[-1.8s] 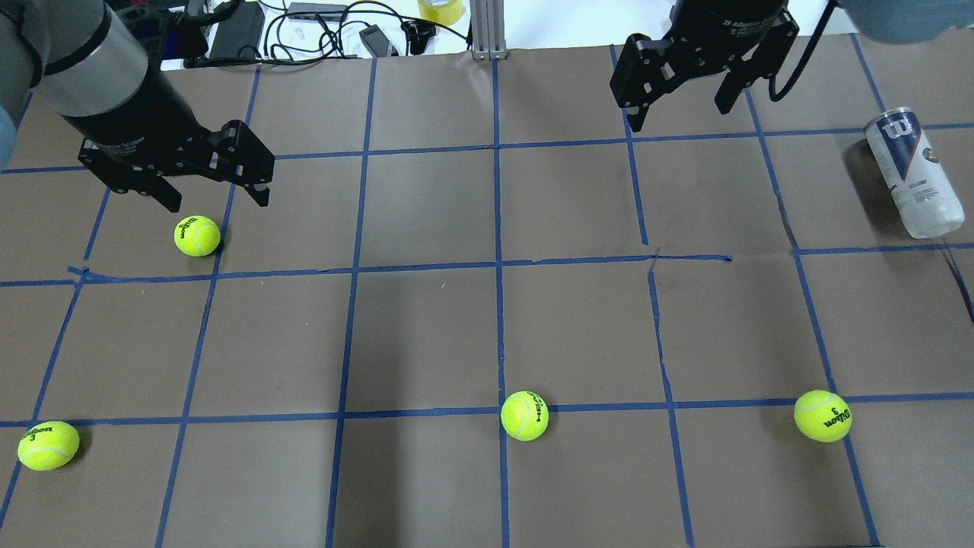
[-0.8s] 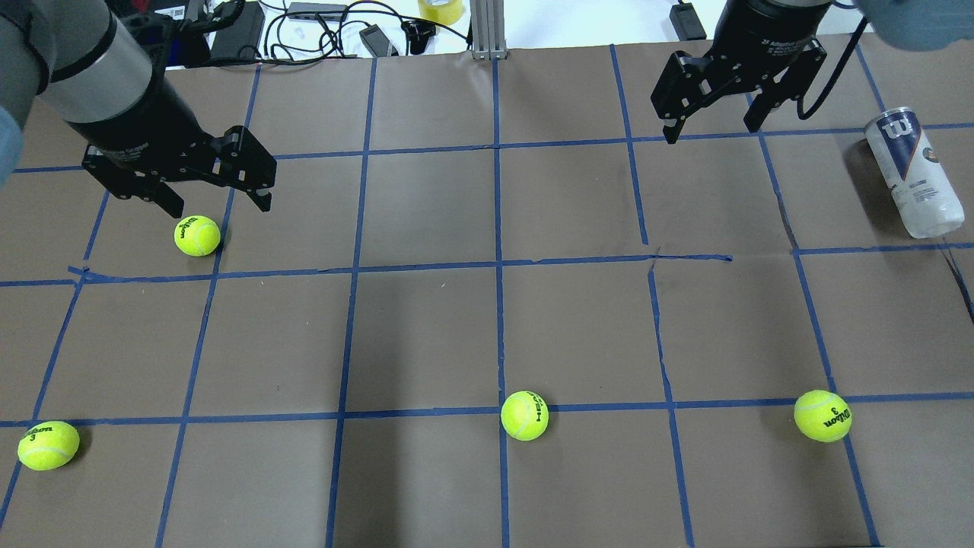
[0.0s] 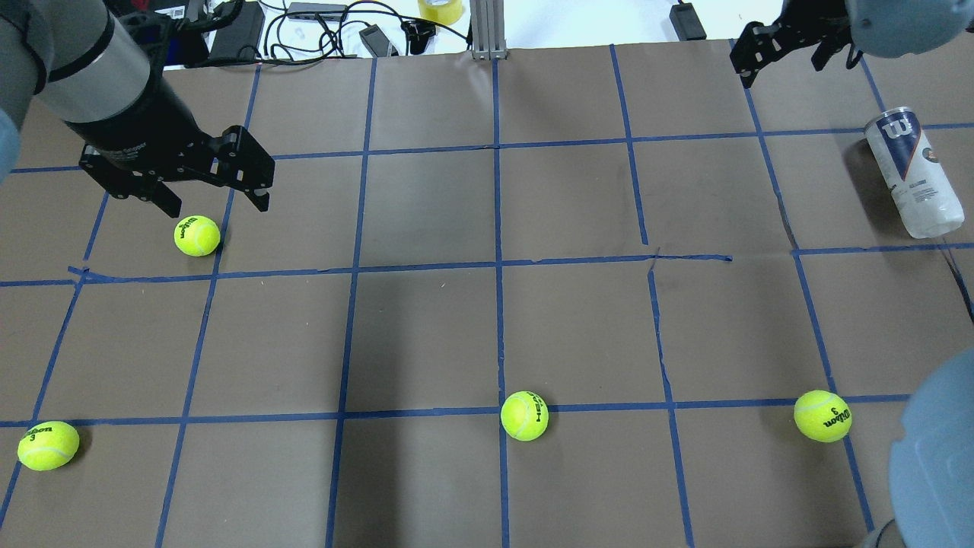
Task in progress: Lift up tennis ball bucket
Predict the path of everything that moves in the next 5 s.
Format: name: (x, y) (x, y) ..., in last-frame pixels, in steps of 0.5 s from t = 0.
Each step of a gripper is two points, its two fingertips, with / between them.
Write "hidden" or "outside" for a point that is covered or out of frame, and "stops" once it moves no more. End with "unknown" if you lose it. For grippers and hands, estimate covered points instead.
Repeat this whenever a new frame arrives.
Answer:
white and navy tennis ball can: (915, 172) (915, 172) (915, 172) (915, 172) (915, 172) (917, 172) (919, 172) (833, 142) (742, 112) (635, 138) (548, 165)
robot's left gripper: (182, 211)/(263, 204) (182, 211)/(262, 204) (181, 211)/(262, 204) (181, 211)/(262, 205) (178, 212)/(260, 206) (177, 213)/(259, 207) (177, 213)/(259, 207) (168, 207)/(250, 200) (150, 201)/(233, 191) (119, 195)/(202, 181) (98, 195)/(182, 179)
robot's right gripper: (748, 81)/(814, 66) (848, 70)/(913, 60) (879, 92)/(932, 86) (879, 115)/(927, 112) (868, 124)/(915, 122) (863, 128)/(904, 127) (863, 113)/(903, 110) (793, 93)/(831, 78) (658, 101)/(687, 73) (531, 153)/(546, 118) (434, 214)/(438, 174)

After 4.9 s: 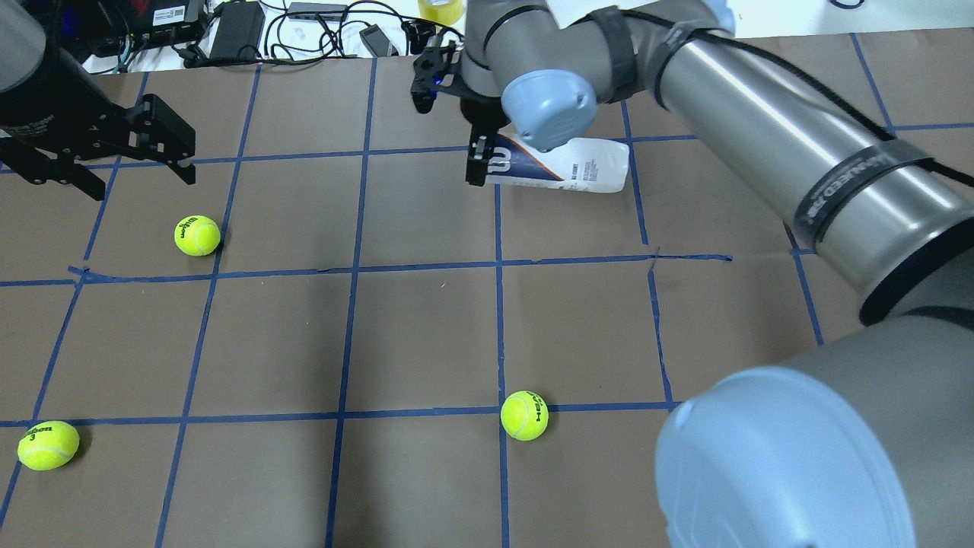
white and navy tennis ball can: (555, 161) (488, 200) (463, 222) (462, 239) (460, 262) (460, 271) (459, 266) stops
robot's left gripper: (99, 194)/(183, 178) (97, 197)/(181, 181) (98, 197)/(182, 181) (101, 198)/(184, 181) (108, 195)/(189, 182) (138, 199)/(213, 187) (209, 199)/(269, 182) (282, 210)/(329, 186) (335, 235)/(373, 208) (375, 260)/(411, 234) (389, 275)/(425, 250)
robot's right gripper: (442, 208)/(447, 168) (401, 247)/(399, 207) (402, 258)/(399, 218) (393, 268)/(395, 222) (403, 220)/(412, 168) (471, 160)/(501, 110) (578, 118)/(633, 76) (634, 107)/(715, 86) (671, 96)/(758, 70) (676, 95)/(762, 73) (693, 109)/(778, 91)

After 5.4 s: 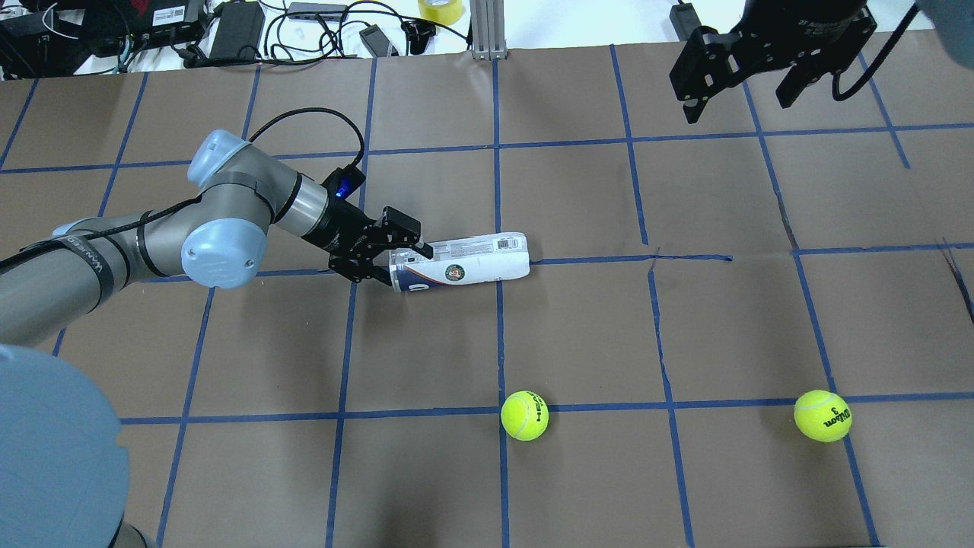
white and navy tennis ball can: (460, 262) (460, 262) (431, 220) (400, 173) (374, 135) (383, 143) (392, 151) (400, 158) stops
robot's left gripper: (394, 280)/(430, 255) (403, 280)/(436, 256) (419, 236)/(425, 230) (398, 142)/(400, 140) (369, 109)/(371, 108) (382, 118)/(384, 118) (405, 135)/(408, 136) (412, 143)/(416, 144) (405, 143)/(428, 146) (383, 112)/(443, 117) (302, 87)/(374, 86)
robot's right gripper: (692, 115)/(777, 101) (689, 120)/(776, 114) (683, 146)/(767, 141) (684, 150)/(767, 145) (684, 152)/(766, 146) stops

